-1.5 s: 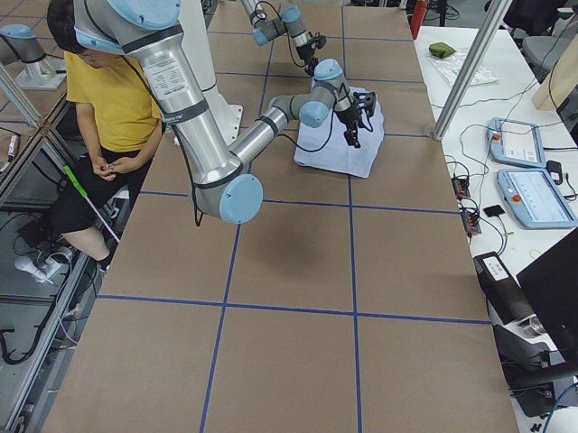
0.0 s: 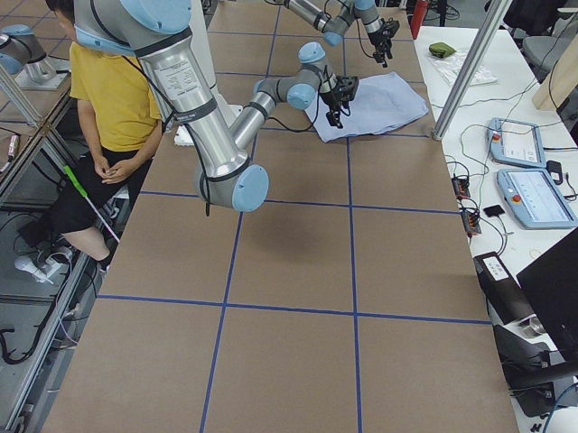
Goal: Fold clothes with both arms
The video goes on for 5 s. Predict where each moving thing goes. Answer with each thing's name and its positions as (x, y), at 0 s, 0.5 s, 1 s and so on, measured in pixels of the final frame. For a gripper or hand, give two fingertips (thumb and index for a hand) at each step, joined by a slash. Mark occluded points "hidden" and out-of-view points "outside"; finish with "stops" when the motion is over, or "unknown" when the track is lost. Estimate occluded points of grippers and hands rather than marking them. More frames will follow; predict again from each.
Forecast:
hand on the left: (108, 171)/(109, 179) (117, 149)/(118, 155) (120, 140)/(121, 146) (114, 160)/(115, 167) (109, 171)/(110, 179) (106, 171)/(106, 179) (104, 171)/(102, 179) (104, 170)/(103, 178) (105, 170)/(107, 177) stops
robot's left gripper: (389, 61)/(385, 68) (379, 51)/(372, 62) (376, 52)/(370, 62) (375, 52)/(370, 62) (375, 53)/(369, 62) (374, 53)/(369, 62) (374, 53)/(369, 62) (374, 52)/(369, 62) (373, 52)/(368, 62) (373, 52)/(368, 62) (359, 57)/(354, 64)
robot's right gripper: (346, 109)/(341, 128) (341, 108)/(330, 123) (333, 112)/(322, 124) (330, 117)/(320, 127) (328, 120)/(317, 130) (329, 122)/(319, 132) (329, 125)/(319, 134) (329, 126)/(320, 135) (328, 127)/(321, 134) (326, 129)/(325, 129) (327, 125)/(326, 126)

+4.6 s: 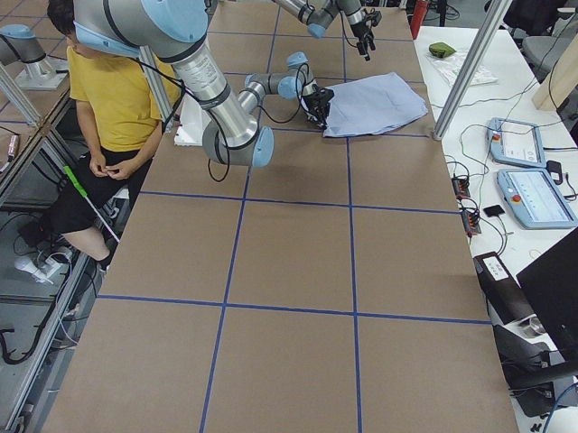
robot's left gripper: (373, 52)/(368, 62) (354, 59)/(350, 66) (317, 77)/(316, 82) (300, 95)/(301, 100) (299, 101)/(300, 103) (304, 95)/(306, 98) (305, 93)/(308, 97) (304, 97)/(308, 100) (305, 99)/(306, 101) (303, 101)/(304, 102) (300, 103)/(300, 103)

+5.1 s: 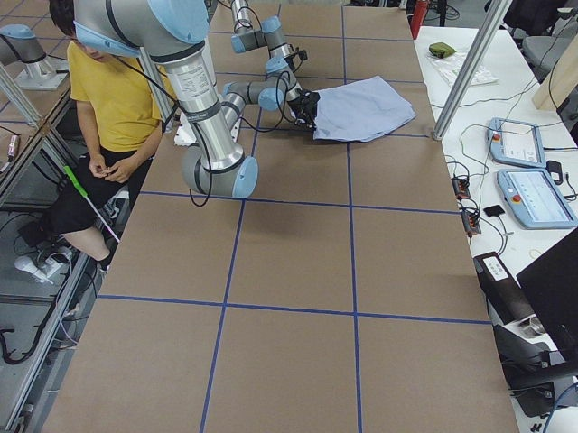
light blue folded shirt: (355, 110) (334, 115) (318, 118) (313, 118) (311, 118) (315, 119) (319, 120) (322, 121) (324, 122) stops
robot's left gripper: (298, 103)/(298, 103) (281, 100)/(281, 100) (267, 80)/(267, 80) (262, 70)/(262, 70) (268, 68)/(268, 68) (291, 68)/(291, 68) (317, 71)/(317, 71) (332, 83)/(332, 83) (339, 86)/(339, 86) (341, 89)/(341, 89) (345, 81)/(344, 86)
robot's right gripper: (315, 129)/(315, 130) (284, 116)/(284, 116) (260, 105)/(260, 106) (262, 101)/(261, 102) (274, 97)/(274, 98) (300, 96)/(300, 97) (327, 104)/(327, 105) (343, 111)/(343, 112) (352, 114)/(352, 114) (356, 114)/(354, 117) (359, 100)/(353, 114)

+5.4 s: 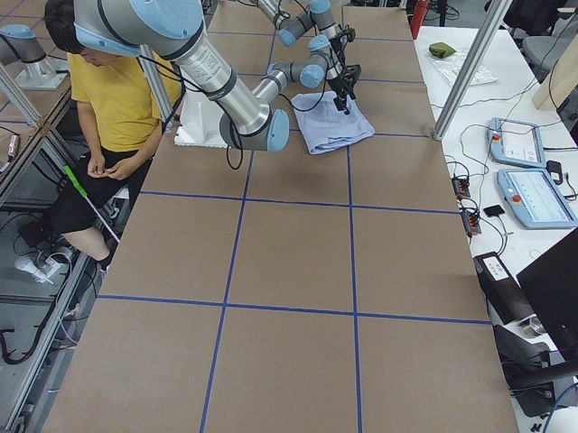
robot's left gripper: (345, 73)/(341, 81) (342, 68)/(337, 75) (338, 60)/(333, 67) (338, 60)/(332, 68) (338, 61)/(332, 68) (338, 60)/(332, 68) (338, 60)/(332, 67) (333, 53)/(327, 60) (334, 25)/(324, 35) outside/(327, 2) outside
robot's right gripper: (354, 100)/(348, 114) (355, 103)/(351, 117) (338, 119)/(334, 134) (325, 124)/(321, 138) (323, 132)/(319, 146) (323, 129)/(319, 144) (331, 118)/(328, 133) (352, 113)/(351, 129) (357, 168)/(365, 188) (306, 239)/(313, 267) (266, 270)/(265, 302)

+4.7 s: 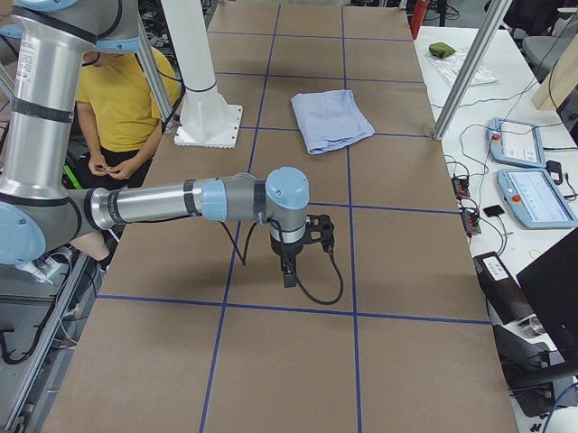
robot's right gripper: (284, 255)/(287, 285) (265, 272)/(264, 304) (266, 272)/(266, 304) (266, 271)/(265, 303) (266, 270)/(265, 302) (263, 273)/(262, 305) (263, 277)/(261, 309) stops

